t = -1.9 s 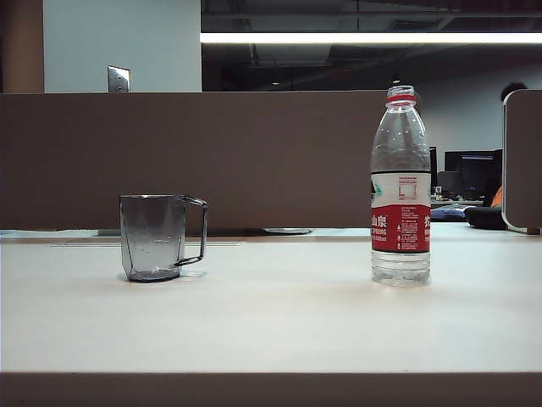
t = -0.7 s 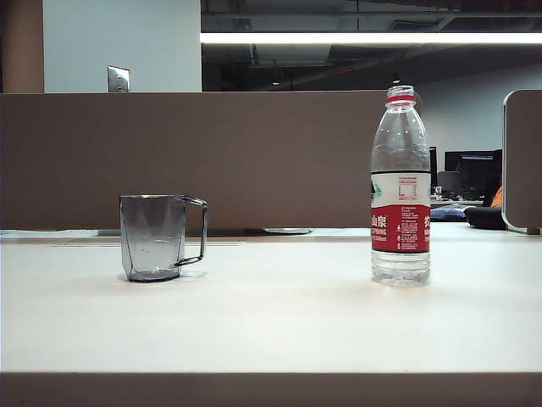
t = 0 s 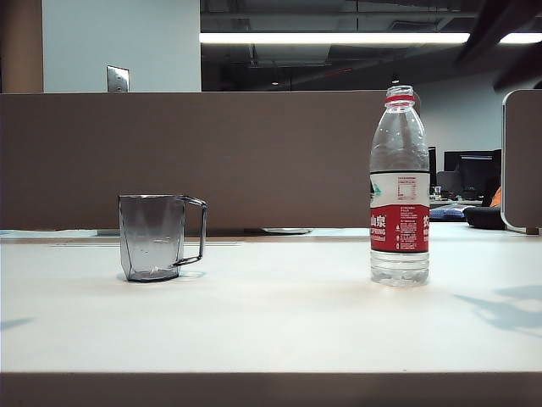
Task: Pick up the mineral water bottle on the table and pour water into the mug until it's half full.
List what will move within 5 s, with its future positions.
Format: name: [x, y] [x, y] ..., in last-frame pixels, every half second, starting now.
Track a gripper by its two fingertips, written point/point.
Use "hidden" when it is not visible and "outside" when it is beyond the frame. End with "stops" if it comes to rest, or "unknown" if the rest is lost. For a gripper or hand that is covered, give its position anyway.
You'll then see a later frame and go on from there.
clear water bottle with red label: [401, 187] [401, 187] [401, 187] [401, 187] [401, 187] [401, 187] [404, 187] [409, 187] [410, 187] [413, 172] [411, 114]
robot's right gripper: [456, 65]/[492, 83] [430, 168]/[481, 181] [412, 218]/[462, 231] [395, 211]/[444, 224] [370, 204]/[416, 216] [377, 214]/[427, 224] [379, 215]/[430, 224] [386, 215]/[432, 223] [390, 215]/[430, 222] [393, 209]/[431, 215] [392, 147]/[432, 151]

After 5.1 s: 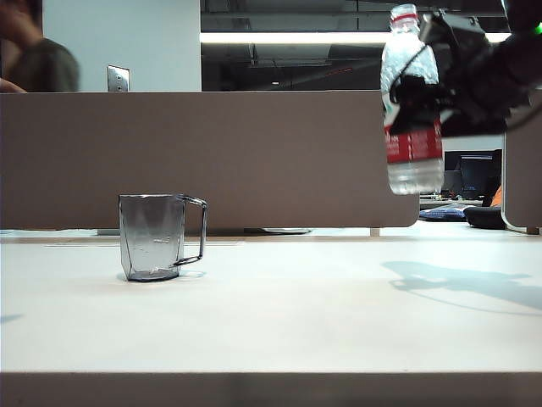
clear water bottle with red label: [411, 101] [350, 73] [301, 78] [275, 109] [244, 136] [242, 160] [244, 162] [249, 167] [244, 177] [245, 173] [251, 163]
robot's right gripper: [391, 131]/[430, 133] [338, 93]/[372, 85] [306, 110]/[335, 92] [281, 144]/[304, 119] [261, 164]/[275, 132] [266, 185]/[271, 149] [269, 182]/[271, 145] [276, 187]/[276, 150] [271, 191]/[268, 154] [273, 187]/[269, 149] [278, 176]/[275, 139]

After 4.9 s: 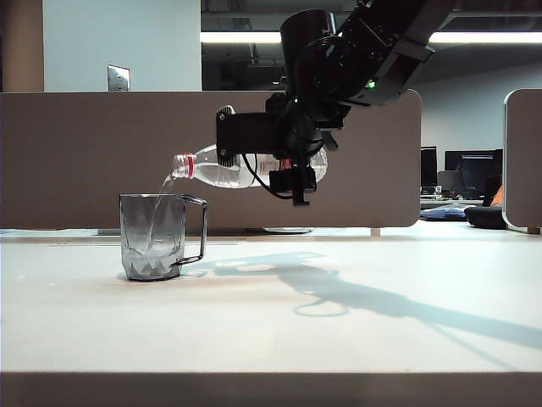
clear water bottle with red label: [251, 165] [251, 159] [251, 155] [256, 155] [275, 105] [318, 132] [338, 164] [351, 186] [358, 187] stops
robot's right gripper: [278, 180]/[275, 142] [278, 173]/[276, 135] [277, 168]/[275, 131] [277, 176]/[284, 140] [265, 126]/[301, 117] [300, 147]/[337, 149] [322, 195]/[361, 198] [335, 212]/[374, 214] [338, 214]/[378, 217] [336, 228]/[390, 229] [358, 182]/[402, 182]

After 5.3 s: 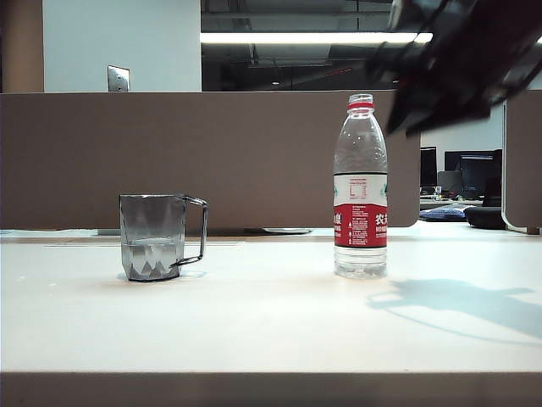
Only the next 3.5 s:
robot's right gripper: [387, 131]/[406, 133] outside outside outside outside outside outside outside

